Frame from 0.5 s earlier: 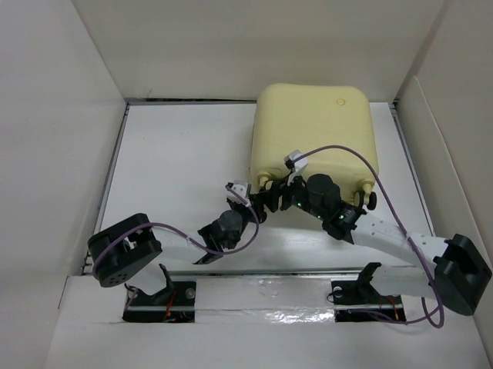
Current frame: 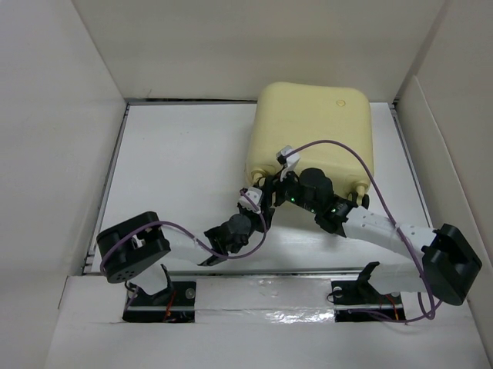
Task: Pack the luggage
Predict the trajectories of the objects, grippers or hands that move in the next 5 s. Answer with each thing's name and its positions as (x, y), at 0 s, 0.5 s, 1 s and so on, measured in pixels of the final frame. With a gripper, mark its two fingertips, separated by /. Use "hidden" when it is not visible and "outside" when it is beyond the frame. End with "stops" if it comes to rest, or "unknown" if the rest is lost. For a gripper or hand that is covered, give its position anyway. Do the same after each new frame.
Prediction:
pale yellow hard-shell suitcase: (310, 145) (310, 145) (310, 145) (310, 145) (310, 145) (310, 145) (310, 145) (315, 150) (312, 157) (301, 158) (289, 156)
robot's left gripper: (265, 204)/(273, 207) (247, 198)/(259, 201) (251, 194)/(261, 197) (255, 194)/(262, 196) (250, 193)/(259, 195) (259, 194)/(263, 195) (260, 194)/(262, 194) (248, 189)/(251, 189) (224, 158)/(226, 158) (192, 154)/(210, 147) (174, 165)/(192, 157)
robot's right gripper: (250, 191)/(261, 182) (251, 191)/(262, 182) (252, 191)/(262, 183) (251, 191)/(262, 183) (250, 191)/(261, 183) (250, 192)/(261, 184) (252, 193)/(262, 185) (264, 201)/(275, 192) (267, 216)/(275, 205) (229, 202)/(237, 190) (240, 194)/(256, 167)

